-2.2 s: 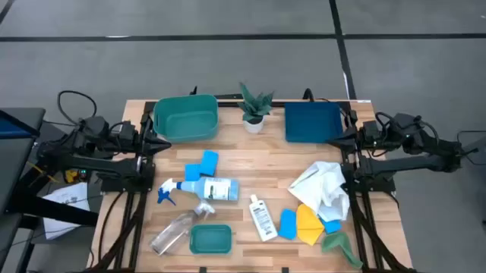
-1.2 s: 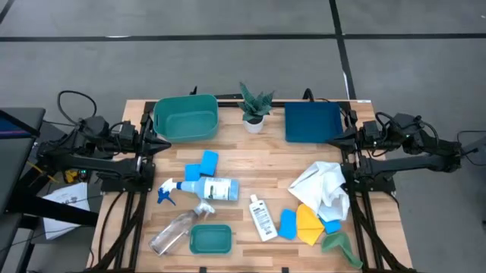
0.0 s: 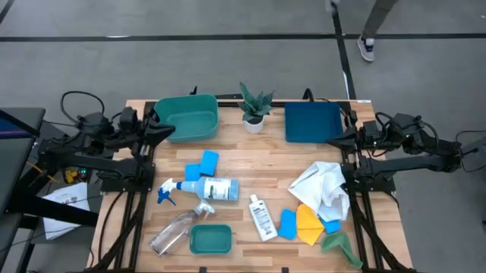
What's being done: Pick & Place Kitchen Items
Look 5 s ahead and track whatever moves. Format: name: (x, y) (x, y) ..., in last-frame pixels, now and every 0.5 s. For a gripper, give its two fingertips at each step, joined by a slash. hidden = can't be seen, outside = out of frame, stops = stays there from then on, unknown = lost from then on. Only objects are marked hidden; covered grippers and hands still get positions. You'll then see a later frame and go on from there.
robot's left gripper: (178, 128)/(178, 129) (175, 99)/(174, 100) (182, 95)/(181, 97) (175, 76)/(182, 81) (203, 86)/(204, 87) (224, 97)/(227, 99) stops
robot's right gripper: (325, 141)/(325, 141) (331, 131)/(331, 131) (348, 114)/(347, 114) (354, 103)/(350, 94) (351, 98)/(347, 90) (325, 121)/(324, 116) (315, 174)/(317, 170) (321, 184)/(326, 179) (323, 189)/(335, 180) (320, 188)/(334, 180) (314, 192)/(327, 186)

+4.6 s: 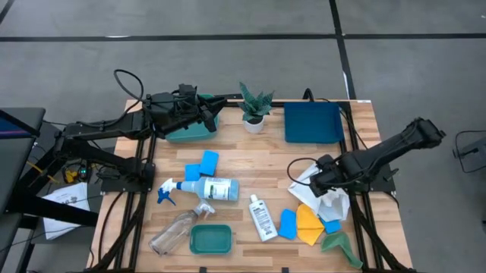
white cloth: (321, 190) (321, 190) (317, 190) (312, 190) (295, 177) (269, 160) (254, 158) (252, 156) (254, 150) (254, 150) (250, 152)
robot's left gripper: (225, 98)/(227, 100) (225, 98)/(227, 100) (225, 98)/(227, 100) (225, 97)/(228, 100) (227, 100)/(230, 102) (242, 115)/(244, 125) (258, 128)/(260, 141) (260, 138)/(261, 151) (260, 141)/(261, 154) (260, 143)/(261, 151) (256, 146)/(256, 147)
robot's right gripper: (320, 187)/(334, 180) (315, 193)/(328, 186) (314, 194)/(326, 188) (314, 192)/(317, 191) (295, 174)/(295, 174) (276, 155)/(276, 155) (257, 155)/(257, 155) (255, 144)/(255, 144) (253, 137)/(253, 137) stops

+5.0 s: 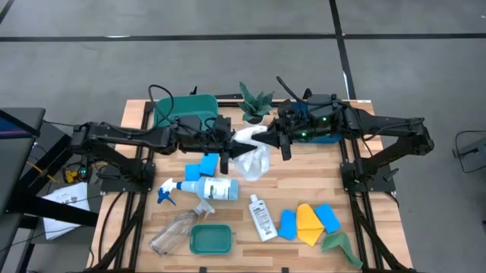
white cloth: (250, 152) (226, 147) (235, 146) (245, 146) (221, 130) (198, 115) (188, 114) (183, 116) (179, 115) (179, 117) (180, 121)
robot's left gripper: (256, 146)/(256, 147) (233, 137)/(233, 138) (252, 139)/(252, 140) (249, 137)/(249, 137) (229, 119)/(229, 119) (197, 105)/(198, 106) (191, 99)/(191, 100) (194, 108)/(195, 109) (189, 109)/(189, 110) (189, 112)/(189, 113) (190, 122)/(190, 123)
robot's right gripper: (252, 137)/(252, 135) (252, 143)/(253, 133) (252, 144)/(252, 130) (252, 140)/(253, 127) (253, 141)/(254, 129) (274, 145)/(276, 136) (300, 143)/(304, 135) (303, 148)/(307, 139) stops

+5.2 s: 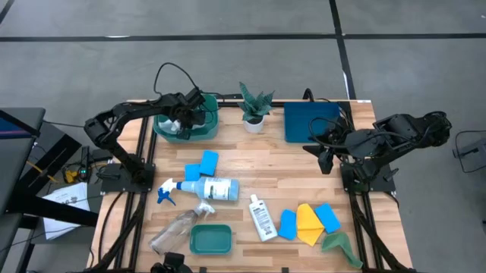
white cloth: (181, 122) (181, 122) (188, 121) (192, 122) stops
robot's left gripper: (191, 122)/(190, 123) (192, 119)/(191, 126) (193, 111)/(193, 122) (189, 109)/(190, 121) (197, 110)/(199, 112) (200, 120)/(200, 120) (199, 111)/(200, 112) (191, 102)/(197, 107) (198, 121)/(202, 126) (195, 156)/(200, 156) (190, 180)/(196, 179)

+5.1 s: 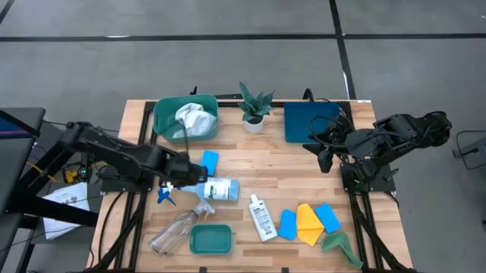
blue spray bottle: (204, 189) (210, 186) (219, 181) (218, 182) (218, 186) (221, 185) (224, 184) stops
robot's left gripper: (191, 183)/(196, 182) (203, 187)/(207, 186) (204, 186)/(208, 185) (200, 178)/(203, 176) (188, 180)/(197, 175) (195, 188)/(205, 181) (199, 183)/(208, 177) (207, 171)/(211, 180) (201, 174)/(200, 186) (201, 179)/(199, 190) (202, 180)/(200, 190)

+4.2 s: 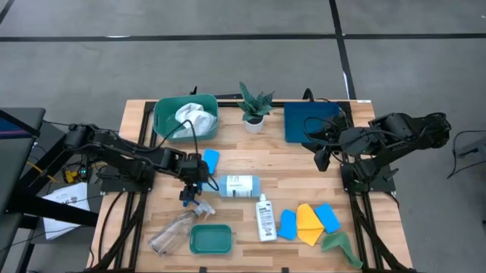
blue spray bottle: (226, 187) (226, 187) (226, 187) (226, 187) (226, 187) (226, 187) (227, 185) (228, 177) (231, 181) (234, 184) (229, 182)
robot's left gripper: (201, 177)/(199, 188) (202, 179)/(200, 189) (202, 180)/(200, 190) (190, 178)/(192, 187) (183, 184)/(189, 189) (184, 186)/(188, 189) (189, 189)/(192, 191) (193, 189)/(194, 190) (197, 186)/(197, 186) (199, 184)/(199, 185) (199, 175)/(199, 176)

